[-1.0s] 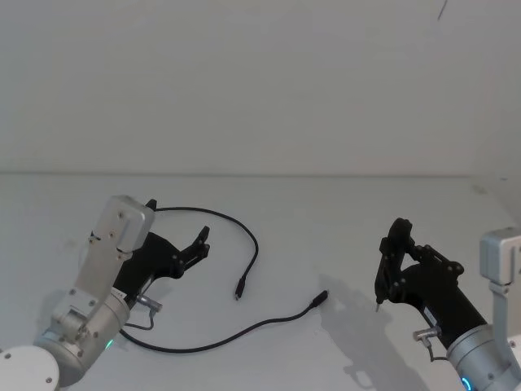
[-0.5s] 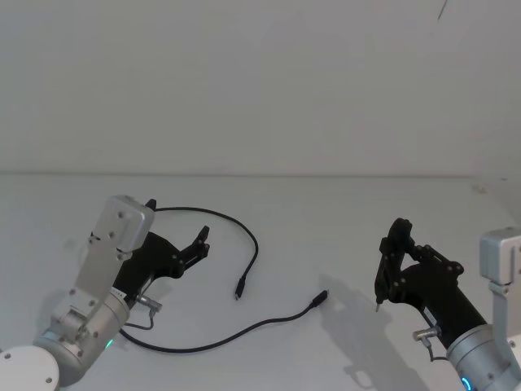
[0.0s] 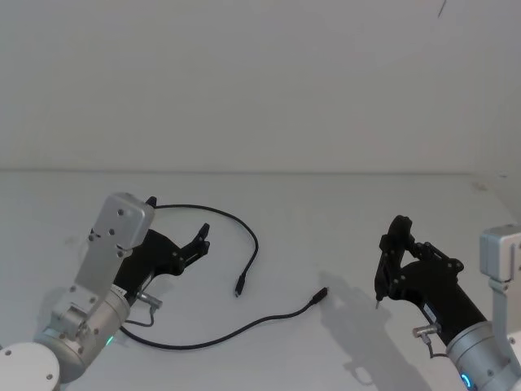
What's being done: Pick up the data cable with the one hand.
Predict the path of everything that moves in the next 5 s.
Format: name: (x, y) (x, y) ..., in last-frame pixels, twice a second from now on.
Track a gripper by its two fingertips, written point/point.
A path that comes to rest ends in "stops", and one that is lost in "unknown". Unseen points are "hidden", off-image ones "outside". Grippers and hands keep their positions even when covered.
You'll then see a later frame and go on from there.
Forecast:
robot's left gripper: (156, 199)/(208, 227) (156, 199)/(208, 227) (151, 200)/(203, 228) (148, 212)/(194, 245) (177, 229)/(215, 270) (209, 252)/(243, 294) (227, 260)/(260, 301) (241, 272)/(272, 315) (240, 279)/(272, 322) (243, 284)/(269, 319) (250, 295)/(260, 309)

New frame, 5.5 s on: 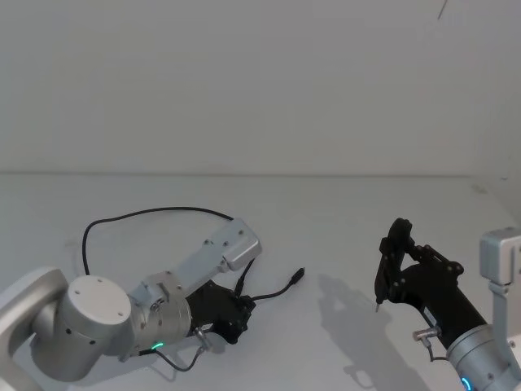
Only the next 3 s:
black data cable: (186, 273) (185, 269) (183, 261) (181, 261) stops
black voltage tester pen: (391, 261) (387, 245) (379, 220) (363, 204) (350, 202) (340, 203) (330, 205)
robot's left gripper: (252, 301)/(254, 304) (254, 293)/(256, 296) (241, 283)/(243, 287) (235, 282)/(236, 286) stops
robot's right gripper: (386, 238)/(402, 234) (385, 225)/(401, 221) (375, 197)/(390, 194) (360, 183)/(375, 179) (347, 182)/(361, 178) (334, 184)/(348, 180) (324, 183)/(338, 178)

